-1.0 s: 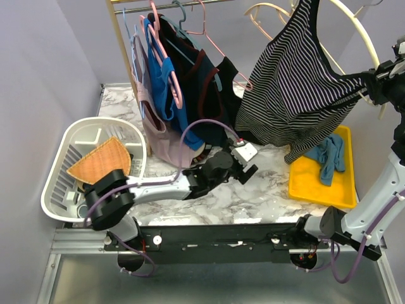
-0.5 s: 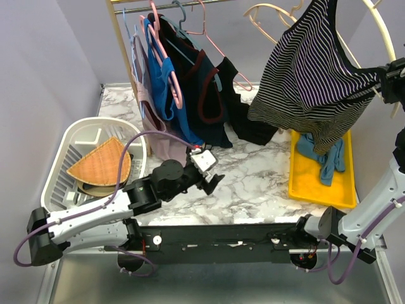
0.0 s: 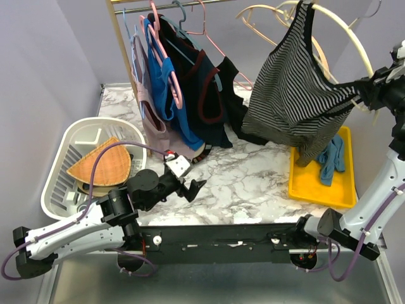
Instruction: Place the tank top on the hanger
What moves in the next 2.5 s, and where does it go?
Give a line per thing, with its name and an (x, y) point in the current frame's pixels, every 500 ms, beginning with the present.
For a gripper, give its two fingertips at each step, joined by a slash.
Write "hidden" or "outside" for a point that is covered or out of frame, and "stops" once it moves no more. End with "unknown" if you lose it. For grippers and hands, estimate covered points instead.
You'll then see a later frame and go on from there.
black and white striped tank top: (297, 96) (278, 106) (261, 96) (248, 82) (244, 87) (244, 89)
cream hanger with metal hook: (335, 48) (293, 61) (262, 42) (235, 34) (215, 42) (224, 46)
robot's left gripper: (190, 161)/(206, 180) (184, 164)/(201, 182) (178, 166)/(195, 183) (173, 167)/(191, 182) (173, 168)/(191, 183) (170, 165)/(189, 180)
robot's right gripper: (357, 80)/(361, 79) (315, 88)/(318, 86) (283, 61)/(286, 58) (258, 51)/(261, 48) (238, 56)/(240, 53) (270, 77)/(297, 55)

